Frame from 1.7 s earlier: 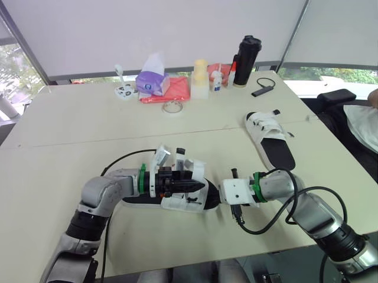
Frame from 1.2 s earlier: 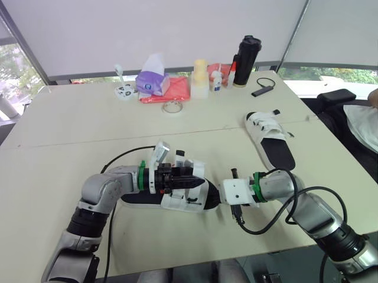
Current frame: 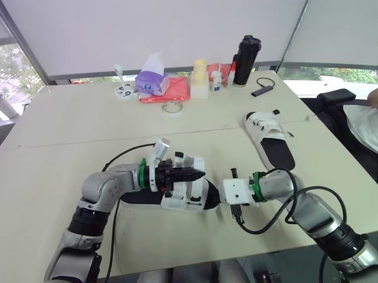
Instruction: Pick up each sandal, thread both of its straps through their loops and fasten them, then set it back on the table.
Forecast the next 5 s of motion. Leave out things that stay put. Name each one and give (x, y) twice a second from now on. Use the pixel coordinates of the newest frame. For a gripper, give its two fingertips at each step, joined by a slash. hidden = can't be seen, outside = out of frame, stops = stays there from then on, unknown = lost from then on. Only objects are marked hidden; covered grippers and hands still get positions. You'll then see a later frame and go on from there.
left gripper: (206, 173)/(206, 175) (204, 177)/(204, 179) (203, 182)/(203, 184) (202, 186)/(202, 189) (202, 190)/(202, 192) (203, 186)/(203, 188) (201, 196)/(201, 198) (200, 192)/(200, 194) (201, 198)/(201, 200) (199, 196)/(200, 202) (190, 174)/(195, 197)

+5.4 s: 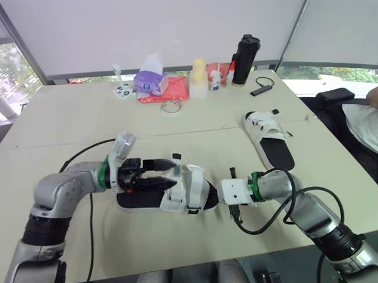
white sandal with black insole: (171, 192) (171, 192) (171, 189) (172, 187) (172, 187) (172, 186) (175, 182) (174, 183) (174, 183) (173, 185) (171, 187)
left gripper: (177, 165)/(178, 183) (177, 216)/(177, 243) (189, 212)/(192, 239) (197, 211)/(201, 233) (197, 216)/(199, 225) (192, 211)/(199, 231) (196, 205)/(203, 222) (198, 211)/(201, 214) (197, 213)/(199, 215) (193, 220)/(194, 223) (189, 227)/(189, 231)

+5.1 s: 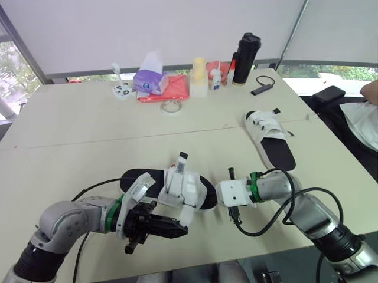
white sandal with black insole: (171, 187) (173, 185) (174, 182) (173, 181) (173, 181) (172, 180) (172, 180) (172, 180) (172, 179) stops
left gripper: (188, 229)/(188, 232) (202, 198)/(202, 200) (209, 175)/(212, 182) (205, 162)/(213, 175) (200, 142)/(206, 154) (201, 142)/(206, 152) (206, 155)/(209, 161) (211, 167)/(212, 170) (209, 163)/(209, 166) (206, 159)/(207, 162) (204, 155)/(205, 159)

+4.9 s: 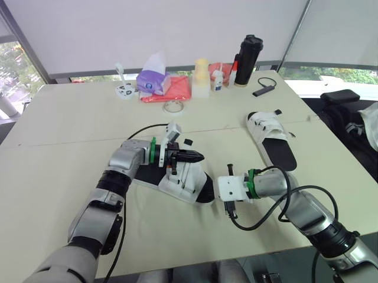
left gripper: (204, 156)/(204, 159) (202, 149)/(208, 163) (200, 134)/(209, 146) (204, 137)/(211, 150) (209, 155)/(211, 163) (208, 162)/(209, 165) (206, 162)/(206, 164) (204, 162)/(204, 164) (201, 163)/(200, 165) stops

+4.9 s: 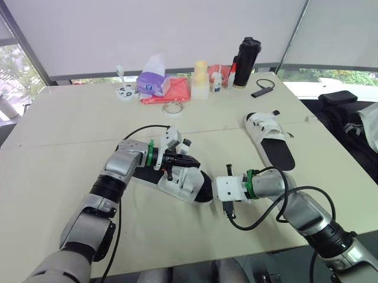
white sandal with black insole: (172, 177) (172, 177) (172, 177) (172, 177) (172, 177) (172, 177) (172, 178) (171, 178) (172, 178) (168, 186) (166, 190)
left gripper: (200, 164)/(200, 166) (197, 159)/(197, 162) (197, 158)/(197, 160) (200, 158)/(200, 161) (201, 159)/(201, 161) (194, 155)/(195, 162) (186, 149)/(189, 162) (177, 144)/(182, 162) (152, 154)/(158, 173) (158, 174)/(158, 189) (160, 182)/(159, 195)

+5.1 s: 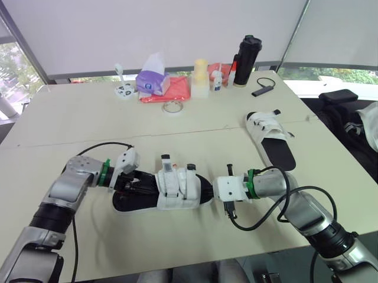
left gripper: (159, 180)/(159, 193) (157, 178)/(158, 191) (155, 179)/(157, 192) (154, 185)/(155, 196) (154, 189)/(154, 198) (154, 193)/(155, 201) (155, 200)/(155, 204) (155, 202)/(155, 205) (156, 204)/(156, 206) (157, 206)/(157, 208) (157, 208)/(157, 210)
right gripper: (200, 190)/(202, 195) (203, 189)/(207, 193) (210, 182)/(211, 185) (198, 167)/(197, 176) (197, 161)/(193, 169) (188, 165)/(186, 173) (182, 168)/(180, 171) (180, 168)/(178, 170) (177, 168)/(175, 170) (177, 170)/(176, 172) (175, 174)/(175, 176)

